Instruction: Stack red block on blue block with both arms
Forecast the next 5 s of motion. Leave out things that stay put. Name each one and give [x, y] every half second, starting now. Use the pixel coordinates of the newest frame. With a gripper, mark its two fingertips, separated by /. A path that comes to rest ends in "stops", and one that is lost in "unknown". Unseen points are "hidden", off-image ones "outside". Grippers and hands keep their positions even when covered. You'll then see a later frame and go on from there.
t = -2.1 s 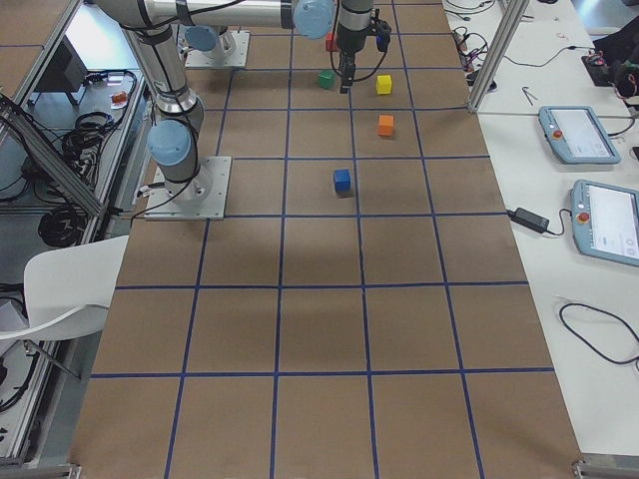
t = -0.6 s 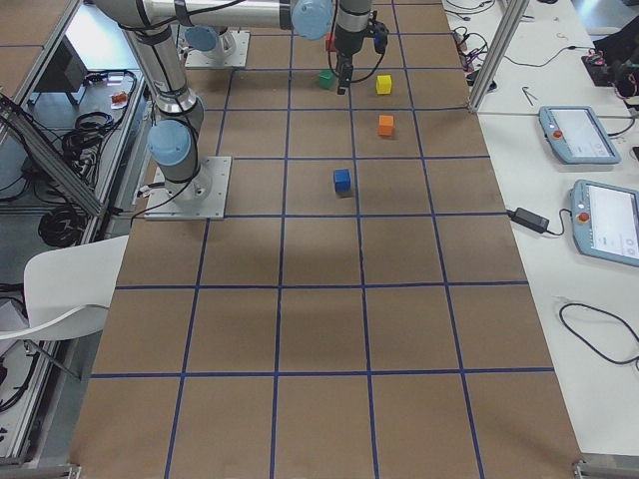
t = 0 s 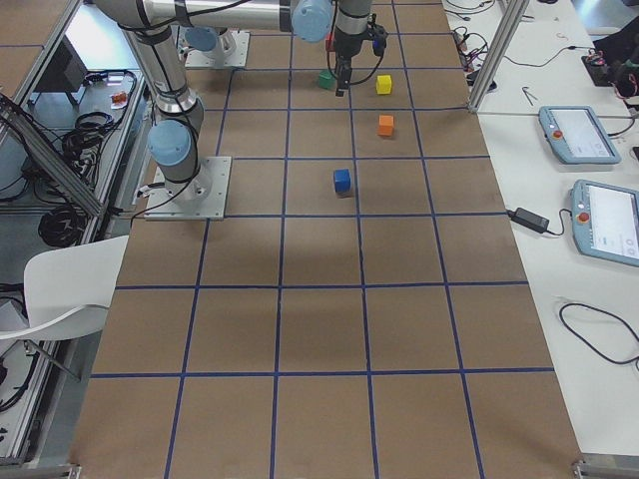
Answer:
red block: [332, 42] [332, 42] [332, 42] [332, 42] [332, 42] hidden hidden hidden hidden hidden [340, 105]
robot's left gripper: outside outside outside [334, 14]/[333, 26] [331, 28]/[330, 40] [332, 36]/[331, 45] [341, 31]/[341, 38] [348, 40]/[348, 48] [335, 79]/[337, 87] [330, 103]/[333, 111] [346, 96]/[348, 105]

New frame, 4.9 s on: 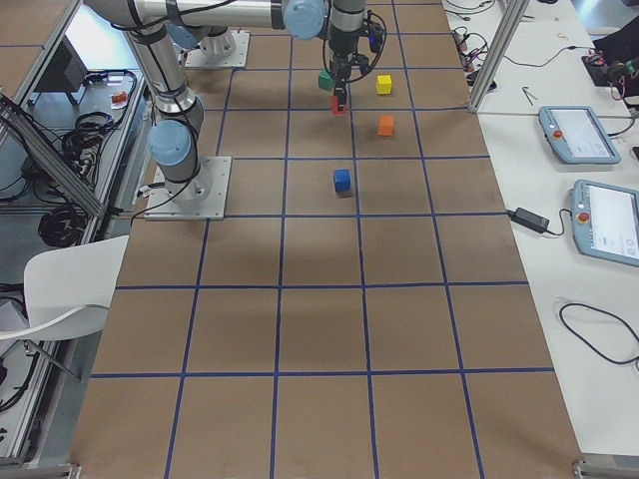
red block: [338, 105] [343, 104] [348, 103] stops
robot's left gripper: [341, 99]/[343, 107] [351, 95]/[354, 103] [352, 93]/[356, 103] [358, 65]/[363, 78] [357, 10]/[358, 22] outside outside outside stops
robot's right gripper: [336, 74]/[337, 94] [337, 75]/[338, 95] [337, 75]/[338, 95] [336, 77]/[337, 97] [343, 77]/[345, 97] [357, 73]/[363, 92] [360, 80]/[366, 98] [355, 84]/[360, 101] [352, 87]/[357, 104] [349, 87]/[354, 104] [348, 92]/[353, 107]

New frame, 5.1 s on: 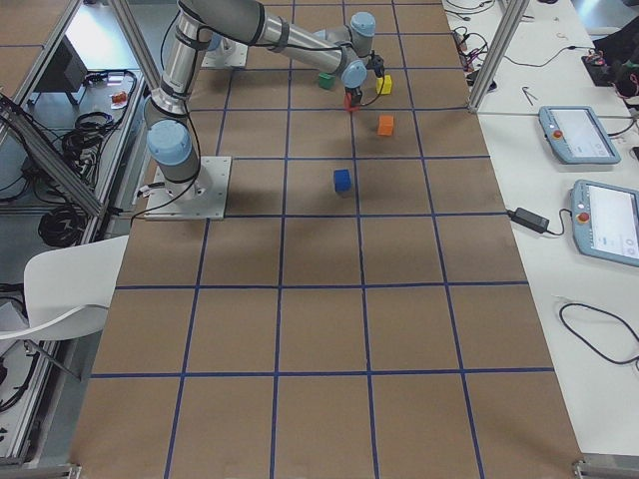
red block: [352, 102] [354, 102] [356, 103] [353, 123] [348, 148] [345, 162] [343, 166] stops
robot's right gripper: [348, 94]/[352, 106] [353, 86]/[356, 96] [357, 91]/[358, 102] [348, 115]/[348, 127] [345, 146]/[347, 158] [343, 159]/[347, 172] [342, 162]/[345, 174] [340, 162]/[343, 175] [338, 163]/[342, 176] [338, 157]/[343, 178] [342, 143]/[346, 165]

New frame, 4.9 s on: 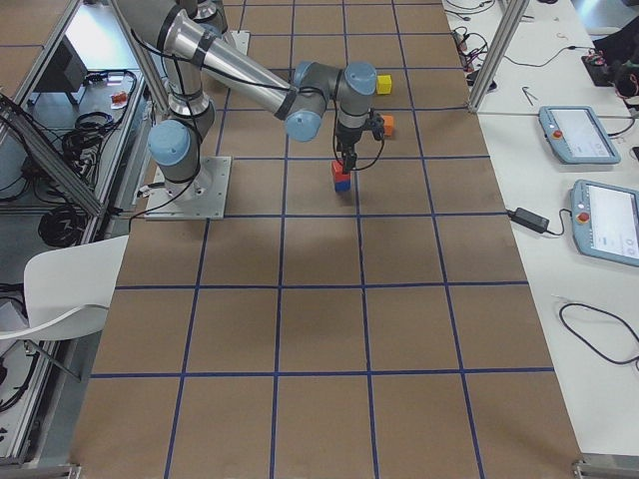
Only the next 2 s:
robot's right gripper: [340, 151]/[345, 172] [344, 116]/[346, 138] [338, 74]/[340, 93] [336, 70]/[337, 89] [340, 76]/[339, 96]

